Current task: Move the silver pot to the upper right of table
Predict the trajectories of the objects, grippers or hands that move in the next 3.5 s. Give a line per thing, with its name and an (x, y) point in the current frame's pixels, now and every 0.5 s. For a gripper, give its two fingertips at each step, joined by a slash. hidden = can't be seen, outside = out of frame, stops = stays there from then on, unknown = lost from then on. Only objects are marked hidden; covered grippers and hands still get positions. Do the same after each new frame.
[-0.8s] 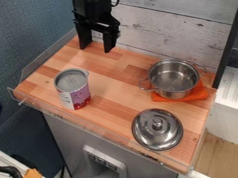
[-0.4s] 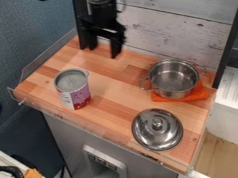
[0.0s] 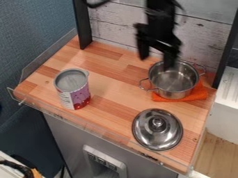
silver pot: (173, 80) (173, 80) (174, 80) (167, 75) (126, 54) (98, 48) (85, 55) (72, 62)
robot gripper: (143, 60)/(167, 70) (173, 85)/(192, 103) (181, 96)/(190, 106) (177, 89)/(180, 92) (140, 63)/(143, 65) (115, 56)/(117, 57) (101, 62)/(104, 63) (87, 68)/(90, 70)

